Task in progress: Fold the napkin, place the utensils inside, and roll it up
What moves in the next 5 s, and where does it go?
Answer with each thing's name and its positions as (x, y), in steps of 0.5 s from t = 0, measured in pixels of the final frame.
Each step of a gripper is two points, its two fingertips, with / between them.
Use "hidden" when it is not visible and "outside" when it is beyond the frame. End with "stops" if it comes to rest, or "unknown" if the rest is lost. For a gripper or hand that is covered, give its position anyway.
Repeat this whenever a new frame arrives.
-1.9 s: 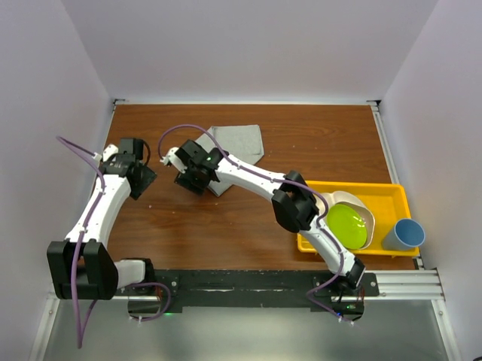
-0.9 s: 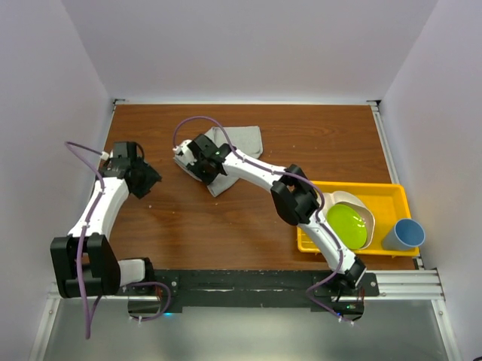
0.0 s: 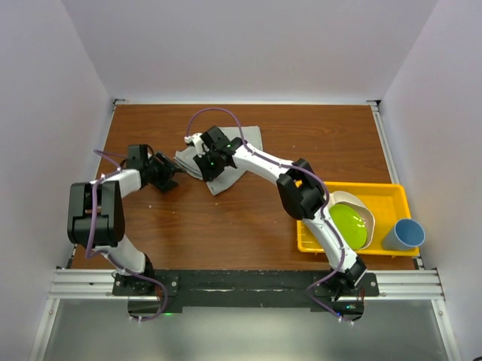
robot's left gripper: (177, 183)/(184, 171) (174, 169)/(182, 159) (174, 168)/(184, 160) (190, 177)/(200, 165) (197, 179)/(203, 168) (200, 174)/(200, 174) (202, 177)/(202, 177) (202, 180)/(202, 180) (200, 179)/(201, 178) (188, 171)/(200, 158) (197, 181)/(212, 165)
robot's right gripper: (205, 181)/(207, 179) (205, 180)/(207, 178) (205, 180)/(207, 178) (205, 180)/(207, 179) (205, 180)/(207, 179) (205, 180)/(207, 179) (200, 195)/(211, 182) (201, 188)/(209, 180) (205, 183)/(206, 182) (207, 182)/(208, 182) (212, 185)/(213, 185)

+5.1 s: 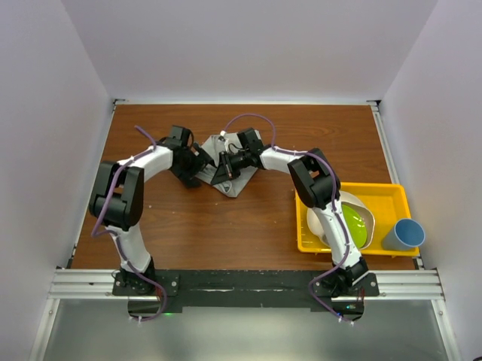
grey cloth napkin: (230, 161) (229, 163) (228, 165) (229, 165) (231, 165) (234, 167) (235, 170) stops
robot's left gripper: (201, 183)/(214, 168) (205, 179)/(206, 178) (205, 183)/(205, 183) (206, 185)/(207, 185) (205, 183)/(206, 183) (187, 160)/(204, 147) (199, 196)/(210, 182) (204, 191)/(212, 176) (212, 186)/(217, 173) (212, 181)/(214, 175) (213, 178)/(213, 177)
robot's right gripper: (213, 185)/(213, 185) (214, 186)/(214, 185) (208, 192)/(216, 186) (209, 202)/(217, 189) (214, 191)/(215, 190) stops

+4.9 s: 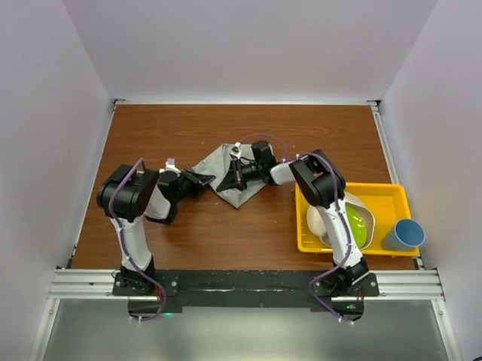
robot's right gripper: (218, 191)/(218, 192) (217, 187)/(224, 190) (231, 181)/(243, 179) (226, 196)/(227, 195) (234, 195)/(236, 195) (236, 194)/(237, 194) (222, 196)/(235, 184) (211, 195)/(223, 179) (212, 187)/(222, 175) (218, 181)/(219, 180) (217, 182)/(218, 180)

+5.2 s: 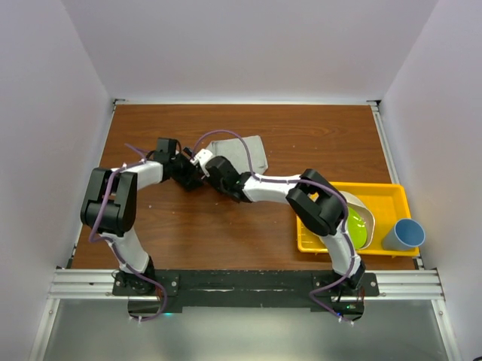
robot's left gripper: (202, 183)/(211, 168) (189, 183)/(202, 167) (205, 184)/(216, 170) (212, 179)/(221, 165) (216, 174)/(224, 160) (214, 177)/(221, 164) (216, 171)/(222, 160) (216, 169)/(218, 164) stops
robot's right gripper: (218, 181)/(219, 180) (221, 177)/(222, 177) (221, 180)/(222, 180) (221, 177)/(221, 178) (222, 174)/(222, 175) (221, 172)/(222, 173) (221, 171)/(221, 172) (221, 172)/(222, 173) (220, 169)/(222, 173) (230, 171)/(242, 169) (227, 185)/(239, 179)

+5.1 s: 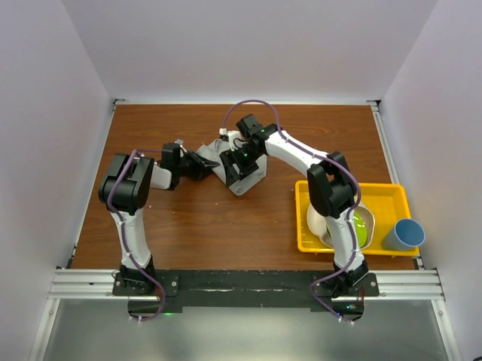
robot's left gripper: (217, 168)/(217, 167) (217, 168)/(217, 166) (217, 167)/(217, 166) (216, 167)/(217, 166) (212, 168)/(213, 167) (213, 169)/(213, 168) (211, 170)/(212, 169) (200, 177)/(210, 161) (201, 175)/(210, 160) (217, 168)/(225, 154) (222, 165)/(227, 153)
robot's right gripper: (228, 185)/(239, 179) (238, 190)/(243, 188) (243, 189)/(246, 188) (225, 179)/(239, 167) (210, 182)/(221, 165) (213, 178)/(221, 165) (218, 173)/(218, 172) (220, 171)/(222, 170) (224, 171)/(225, 172) stops

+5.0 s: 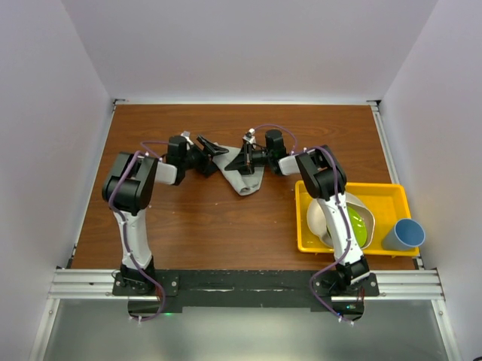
robot's left gripper: (222, 165)/(227, 152) (225, 162)/(225, 161) (224, 163)/(225, 162) (224, 163)/(225, 162) (224, 164)/(225, 162) (224, 164)/(225, 163) (222, 164)/(223, 163) (220, 167)/(221, 166) stops
robot's right gripper: (225, 171)/(225, 172) (227, 171)/(228, 172) (232, 172)/(242, 173) (248, 193)/(256, 191) (248, 185)/(255, 183) (241, 184)/(244, 183) (240, 185)/(255, 176) (213, 183)/(229, 169) (218, 173)/(231, 162) (218, 172)/(229, 164) (220, 188)/(234, 175)

